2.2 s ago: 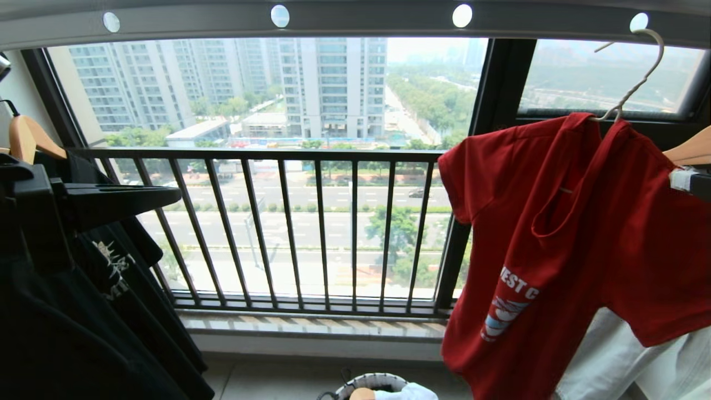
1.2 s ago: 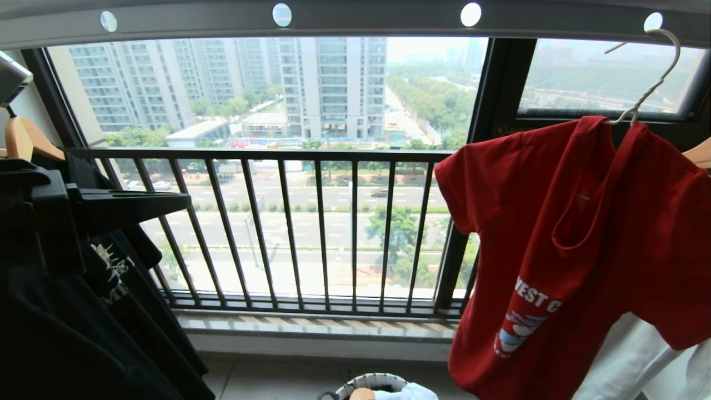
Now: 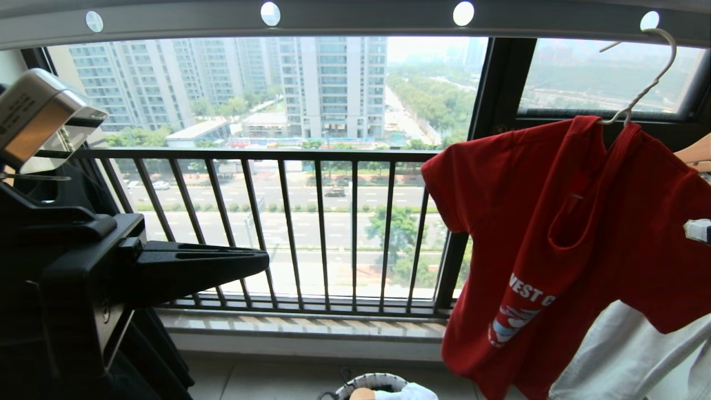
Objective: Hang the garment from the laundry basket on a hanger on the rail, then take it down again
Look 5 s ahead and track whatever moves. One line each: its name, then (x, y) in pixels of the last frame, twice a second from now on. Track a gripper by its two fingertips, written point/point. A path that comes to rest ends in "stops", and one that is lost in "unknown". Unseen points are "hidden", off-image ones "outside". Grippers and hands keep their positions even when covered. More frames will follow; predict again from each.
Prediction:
red printed T-shirt: (567, 247) (562, 250) (560, 239) (560, 240) (557, 243) (563, 241) (571, 242) (559, 239) (554, 231) (559, 239) (565, 244)
robot's left gripper: (264, 255)/(265, 257) (349, 225)/(351, 226) (394, 220)/(396, 221) (401, 223)/(402, 224) stops
robot's right gripper: (688, 227)/(690, 227) (645, 204)/(647, 204) (634, 187)/(636, 187) (625, 179)/(627, 179) (598, 178)/(631, 173) (595, 181)/(648, 172) (609, 185)/(673, 173) (607, 178)/(646, 172) (618, 178)/(619, 177) (641, 187)/(642, 187) (662, 193)/(663, 192)

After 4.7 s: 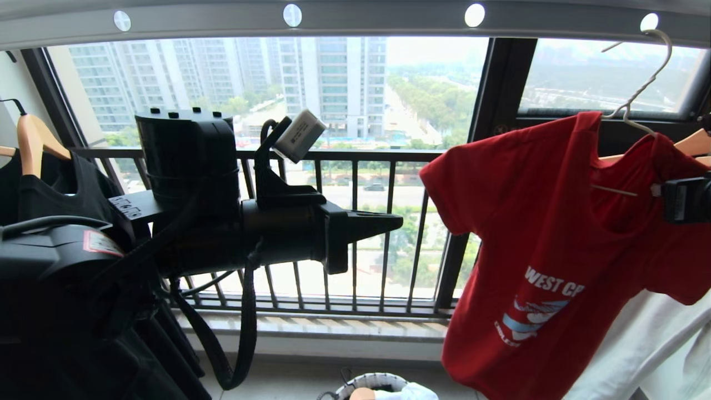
red printed T-shirt: (561, 243) (567, 245) (562, 250) (558, 257) (562, 260) (572, 259) (574, 259) (577, 259) (574, 260) (560, 255) (551, 253)
white wire hanger: (611, 151) (619, 154) (617, 157) (606, 160) (598, 159) (602, 159) (607, 159) (612, 159) (612, 160) (605, 157) (600, 156)
robot's right gripper: (656, 192)/(657, 192) (655, 191)/(669, 190) (637, 200)/(682, 198) (663, 223)/(702, 220) (635, 210)/(636, 209) (556, 185)/(557, 185) (548, 176)/(549, 176) (564, 178)/(565, 178) (568, 183)/(602, 178) (549, 186)/(596, 176) (534, 187)/(578, 175)

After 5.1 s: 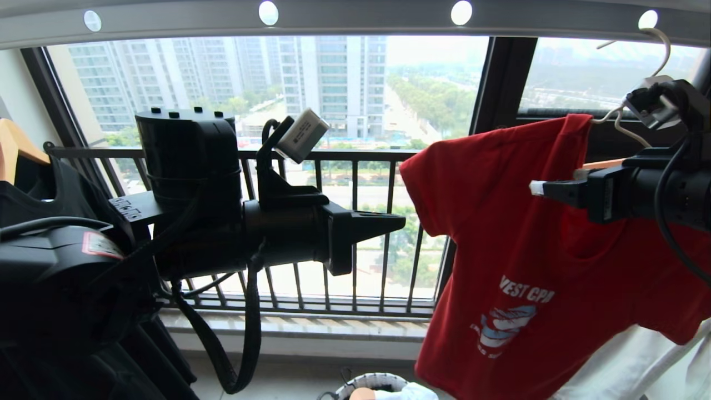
red printed T-shirt: (551, 253) (558, 254) (563, 254) (572, 258) (574, 259) (564, 256) (555, 254) (548, 254) (542, 254) (535, 254) (531, 255)
white wire hanger: (600, 156) (604, 156) (605, 156) (608, 158) (608, 159) (605, 158) (603, 157) (598, 157) (590, 157) (582, 159) (569, 160)
robot's right gripper: (536, 186)/(575, 175) (553, 180)/(554, 180) (559, 176)/(560, 175) (556, 197)/(579, 193) (531, 179)/(576, 176) (528, 172)/(581, 168) (515, 167)/(570, 162) (538, 160)/(559, 158) (545, 155)/(546, 155) (524, 157)/(525, 157) (506, 161)/(507, 161)

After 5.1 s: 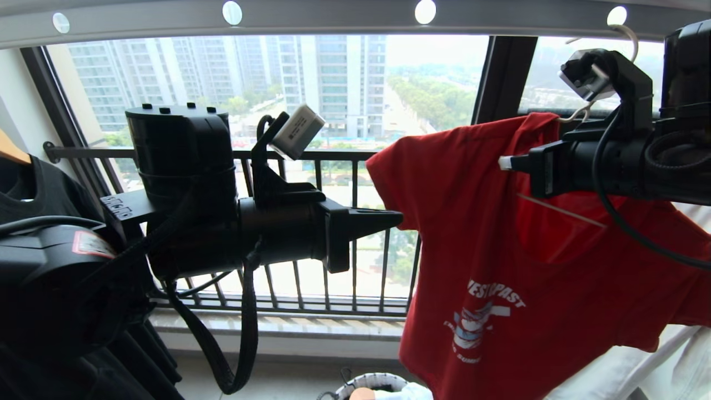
red printed T-shirt: (531, 256) (534, 256) (540, 256) (564, 259) (584, 258) (576, 259) (563, 258) (552, 257) (549, 258) (568, 261) (580, 260)
white wire hanger: (568, 160) (573, 161) (582, 161) (616, 160) (639, 161) (619, 159) (603, 159) (596, 160) (598, 160) (626, 161) (632, 160)
robot's left gripper: (401, 215)/(402, 215) (401, 215)/(402, 215) (401, 216)/(403, 217) (405, 223)/(407, 224) (412, 234)/(413, 235) (413, 240)/(415, 241) (403, 228)/(405, 229) (400, 196)/(402, 196) (378, 198)/(400, 201) (379, 190)/(410, 193) (390, 189)/(423, 197)
robot's right gripper: (504, 163)/(505, 162) (499, 169)/(500, 168) (496, 183)/(528, 172) (564, 229)/(615, 206) (660, 241)/(689, 227) (680, 247)/(682, 247) (673, 242)/(674, 242) (657, 227)/(659, 226) (650, 221)/(652, 221) (651, 220)/(653, 220) (660, 221)/(662, 220)

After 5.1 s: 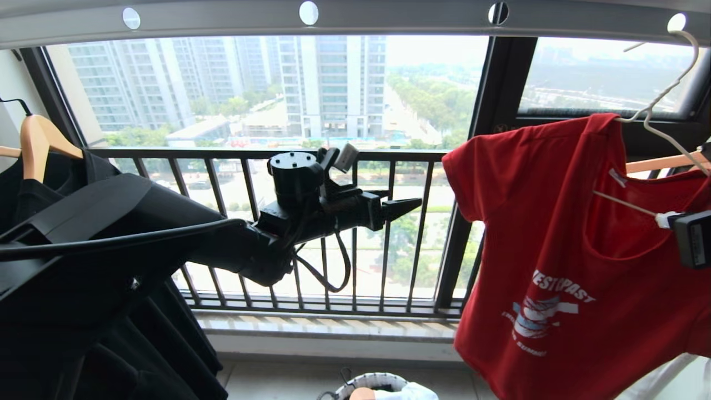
red printed T-shirt: (582, 260) (569, 258) (550, 255) (545, 254) (556, 255) (562, 256) (560, 254) (556, 251) (553, 248) (555, 253) (557, 260)
white wire hanger: (632, 160) (613, 160) (597, 159) (597, 160) (613, 161) (621, 160) (619, 159) (615, 156) (612, 154) (612, 156) (611, 161)
robot's left gripper: (391, 190)/(423, 198) (393, 194)/(427, 203) (393, 195)/(427, 204) (396, 194)/(431, 204) (416, 191)/(426, 193) (417, 204)/(419, 204) (410, 208)/(417, 210) (395, 190)/(421, 196) (393, 186)/(426, 195) (394, 192)/(429, 203) (392, 201)/(428, 211)
robot's right gripper: (661, 220)/(662, 220) (666, 224)/(668, 224) (679, 226)/(680, 226) (683, 224)/(685, 223) (684, 224)/(686, 224) (686, 226)/(687, 225) (695, 223)/(697, 223) (698, 211)/(700, 211) (698, 207)/(699, 207) (682, 215)/(684, 214) (689, 223)/(690, 223)

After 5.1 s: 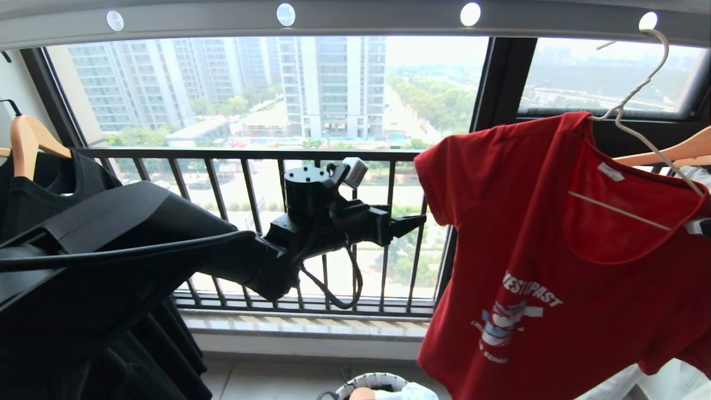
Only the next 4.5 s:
robot's left gripper: (391, 204)/(428, 215) (383, 207)/(422, 218) (377, 214)/(417, 226) (363, 235)/(398, 249) (357, 251)/(359, 251) (354, 245)/(355, 245) stops
robot's right gripper: (689, 225)/(690, 224) (701, 222)/(702, 222) (707, 235)/(708, 234) (679, 233)/(679, 232) (596, 169)/(597, 168) (589, 131)/(590, 130) (607, 138)/(609, 137) (586, 168)/(587, 167) (582, 171)/(583, 170) (587, 156)/(588, 155)

